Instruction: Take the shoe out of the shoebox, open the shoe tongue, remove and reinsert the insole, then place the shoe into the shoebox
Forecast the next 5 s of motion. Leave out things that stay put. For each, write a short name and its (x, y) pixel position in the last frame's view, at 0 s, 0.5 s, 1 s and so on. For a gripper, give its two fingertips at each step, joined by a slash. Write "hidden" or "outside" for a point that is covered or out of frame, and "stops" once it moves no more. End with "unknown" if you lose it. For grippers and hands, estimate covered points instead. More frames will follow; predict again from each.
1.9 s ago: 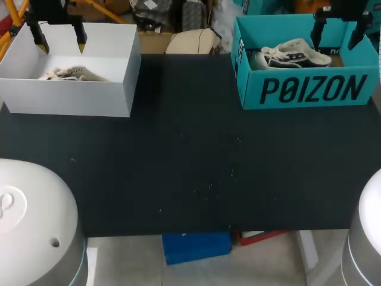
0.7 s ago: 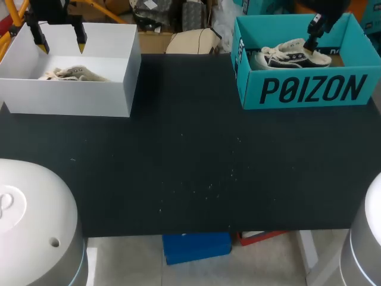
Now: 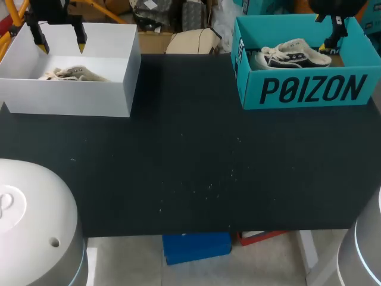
black and white canvas shoe: (292, 58) (292, 58) (292, 58) (292, 58) (292, 58) (292, 58) (292, 58) (299, 51) (308, 42) (317, 17) (292, 25)
robot's right gripper: (321, 49)/(318, 24) (317, 43)/(310, 21) (310, 47)/(306, 33) (301, 52)/(298, 43) (296, 59)/(294, 51) (294, 69)/(293, 61) (298, 72)/(297, 65) (301, 65)/(301, 64) (316, 45)/(316, 45) (327, 20)/(327, 20) (303, 26)/(303, 26)

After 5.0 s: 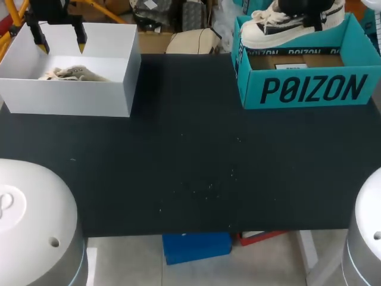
black and white canvas shoe: (292, 25) (252, 49) (217, 88) (191, 122) (181, 145) (179, 151) stops
robot's right gripper: (303, 26)/(303, 26) (262, 56)/(262, 56) (222, 100)/(222, 99) (195, 134)/(195, 133) (185, 155)/(186, 155) (189, 168)/(190, 158) (199, 138)/(198, 108) (227, 129)/(219, 98) (243, 129)/(235, 98) stops

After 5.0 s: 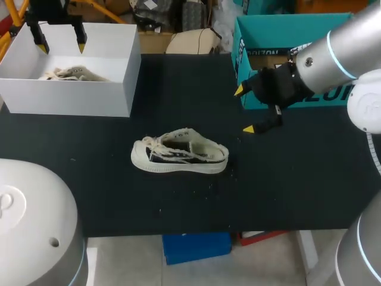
robot's left gripper: (49, 51)/(80, 51) (49, 51)/(80, 51) (49, 51)/(80, 51) (49, 51)/(80, 51) (49, 51)/(80, 51) (49, 51)/(80, 51) (49, 51)/(80, 51) (49, 51)/(80, 51) (49, 51)/(80, 51) (60, 45)/(92, 46) (101, 62)/(134, 64)
robot's right gripper: (244, 129)/(237, 99) (247, 137)/(246, 107) (228, 148)/(233, 122) (216, 163)/(223, 138) (211, 167)/(218, 143) (209, 170)/(216, 147) (208, 171)/(216, 148) (208, 170)/(215, 148) (207, 168)/(211, 148) stops

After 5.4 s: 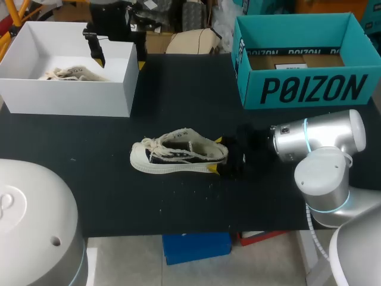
robot's left gripper: (105, 65)/(138, 67) (114, 70)/(147, 71) (140, 105)/(174, 107) (150, 129)/(182, 135) (162, 135)/(191, 145) (164, 140)/(191, 152) (168, 144)/(186, 154) (180, 148)/(180, 149) (176, 140)/(176, 140) (161, 132)/(162, 132) (145, 144)/(145, 144)

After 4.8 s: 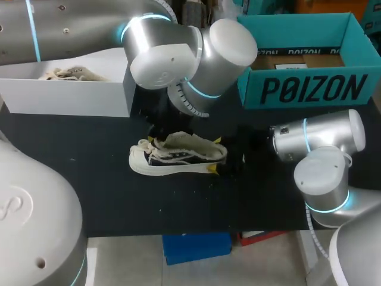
robot's left gripper: (151, 139)/(151, 140) (131, 140)/(143, 144) (110, 141)/(140, 148) (103, 148)/(133, 154) (108, 137)/(139, 145) (140, 120)/(155, 128) (173, 125)/(173, 125) (173, 127)/(173, 127) (174, 125)/(174, 125) (176, 130)/(176, 130) (175, 131)/(175, 131)

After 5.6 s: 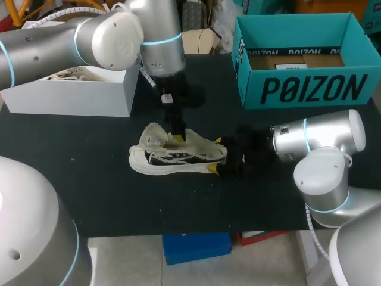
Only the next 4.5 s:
robot's left gripper: (182, 143)/(182, 143) (189, 156)/(189, 156) (189, 165)/(189, 165) (189, 167)/(189, 167) (190, 167)/(189, 169) (186, 162)/(185, 169) (181, 160)/(180, 168) (178, 158)/(177, 165) (178, 159)/(177, 164) (179, 159)/(179, 161)

